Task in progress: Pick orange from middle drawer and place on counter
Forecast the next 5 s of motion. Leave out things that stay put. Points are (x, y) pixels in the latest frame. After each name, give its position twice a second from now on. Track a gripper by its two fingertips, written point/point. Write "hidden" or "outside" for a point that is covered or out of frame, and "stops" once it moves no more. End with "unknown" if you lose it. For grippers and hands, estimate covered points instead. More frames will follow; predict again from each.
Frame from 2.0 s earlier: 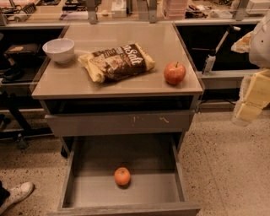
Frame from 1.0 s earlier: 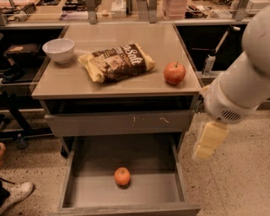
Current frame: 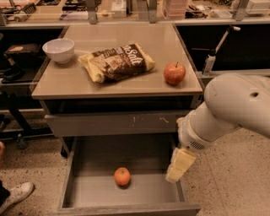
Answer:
robot gripper with yellow fingers: (170, 180)/(177, 121) (146, 181)/(158, 133) (137, 182)/(152, 138) (132, 184)/(148, 142) (126, 186)/(143, 148) (123, 188)/(138, 151) (119, 189)/(133, 153) (116, 192)/(129, 157) (113, 195)/(127, 160) (113, 195)/(124, 163) (113, 187)/(119, 169)

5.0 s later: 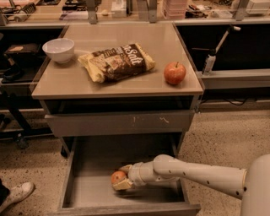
orange: (119, 180) (119, 180) (119, 181) (117, 175) (116, 169) (116, 159) (118, 142) (122, 135) (131, 115) (140, 87) (149, 46)
robot gripper with yellow fingers: (113, 187)/(119, 169) (113, 187)/(119, 169) (113, 188)/(118, 170) (110, 182)/(118, 164) (106, 176)/(117, 158) (105, 166)/(118, 148) (106, 149)/(121, 130) (109, 142)/(125, 123) (118, 121)/(136, 102) (126, 94)/(144, 75) (134, 52)/(150, 37)

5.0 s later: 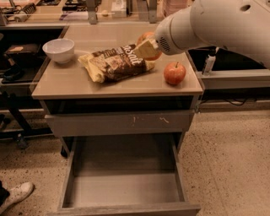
orange: (149, 46) (152, 40) (161, 30) (166, 27) (170, 28) (172, 33) (173, 38) (172, 39) (169, 42) (166, 45) (164, 48)
robot gripper with yellow fingers: (134, 52)/(150, 37) (137, 46)/(153, 31) (147, 35)/(162, 21) (153, 31)/(168, 18) (157, 31)/(171, 19) (161, 35)/(174, 24) (161, 40)/(174, 29) (161, 41)/(173, 30) (158, 44)/(171, 33) (156, 47)/(168, 36) (154, 49)/(165, 38)

